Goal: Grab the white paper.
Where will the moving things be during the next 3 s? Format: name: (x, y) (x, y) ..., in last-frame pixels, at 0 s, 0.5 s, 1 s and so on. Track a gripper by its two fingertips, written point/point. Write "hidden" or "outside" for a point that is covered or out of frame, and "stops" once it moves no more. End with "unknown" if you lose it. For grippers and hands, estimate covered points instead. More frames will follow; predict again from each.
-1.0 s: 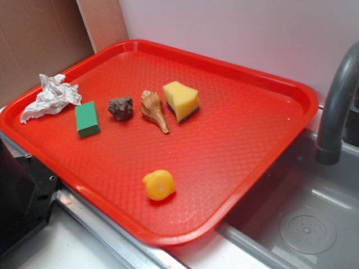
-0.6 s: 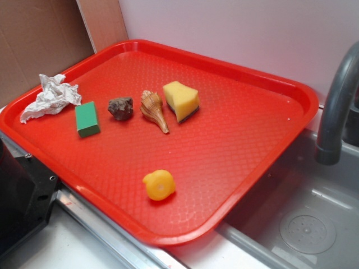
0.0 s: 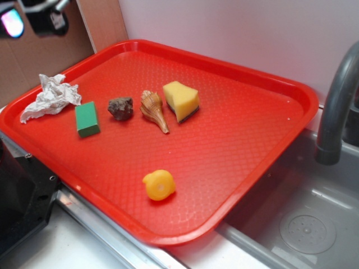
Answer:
robot's right gripper: (21, 34)/(57, 31) outside/(35, 60) outside/(37, 64) (24, 98)/(62, 80) (29, 117)/(67, 104) (26, 125)/(49, 118) (38, 118)/(50, 115)

